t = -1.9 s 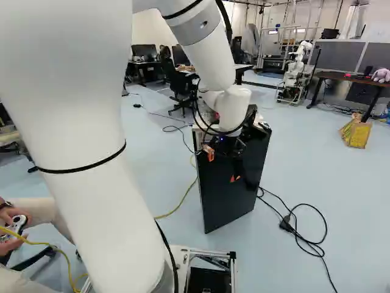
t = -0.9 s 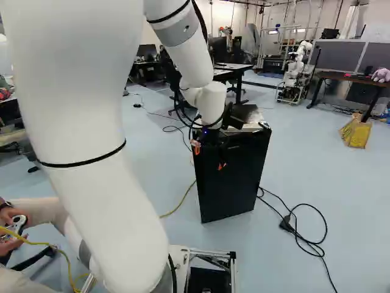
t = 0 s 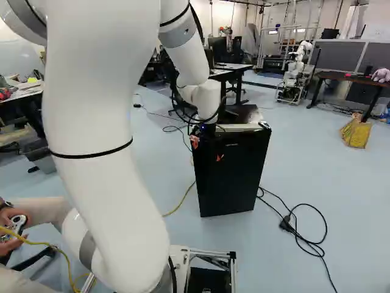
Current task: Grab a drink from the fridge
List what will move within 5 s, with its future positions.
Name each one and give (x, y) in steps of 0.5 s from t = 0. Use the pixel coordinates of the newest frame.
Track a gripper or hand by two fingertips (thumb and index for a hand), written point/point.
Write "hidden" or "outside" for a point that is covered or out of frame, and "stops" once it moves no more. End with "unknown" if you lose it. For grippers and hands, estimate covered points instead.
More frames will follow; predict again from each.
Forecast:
robot's right gripper: (198, 149)/(220, 161) (200, 147)/(221, 158) (200, 144)/(221, 155) (201, 143)/(221, 153) (201, 142)/(221, 152) (201, 140)/(221, 150) (201, 140)/(221, 150) (198, 143)/(219, 153) (196, 145)/(217, 156) (198, 141)/(221, 150) (200, 134)/(223, 141)

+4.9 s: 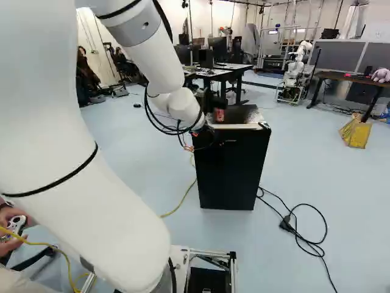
robot's right gripper: (200, 135)/(223, 143) (202, 123)/(227, 130) (203, 113)/(227, 116) (201, 111)/(225, 113) (202, 116)/(225, 118) (203, 119)/(226, 121) (205, 114)/(228, 116) (209, 112)/(231, 114) (212, 111)/(233, 112) (216, 110)/(230, 111) (219, 109)/(227, 109)

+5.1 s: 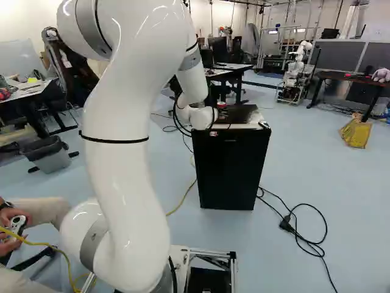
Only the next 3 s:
red soda can: (221, 110) (221, 106) (217, 107) (212, 109) (205, 114) (195, 123) (185, 132)
white game controller: (13, 228) (14, 230) (11, 227) (8, 224) (7, 222) hidden hidden
human hand on the left: (6, 235)/(26, 237) (5, 235)/(28, 238) (6, 232)/(25, 235) (7, 229)/(21, 232) (8, 227)/(19, 230) outside outside
human hand on the right: (9, 225)/(28, 221) (11, 225)/(29, 222) (10, 222)/(25, 219) (10, 219)/(21, 216) (10, 217)/(19, 214) outside outside
robot's right gripper: (219, 108)/(227, 108) (220, 103)/(227, 103) (218, 103)/(225, 104) (212, 105)/(220, 106) (202, 111)/(210, 111) (191, 120)/(200, 120) (183, 129)/(192, 130)

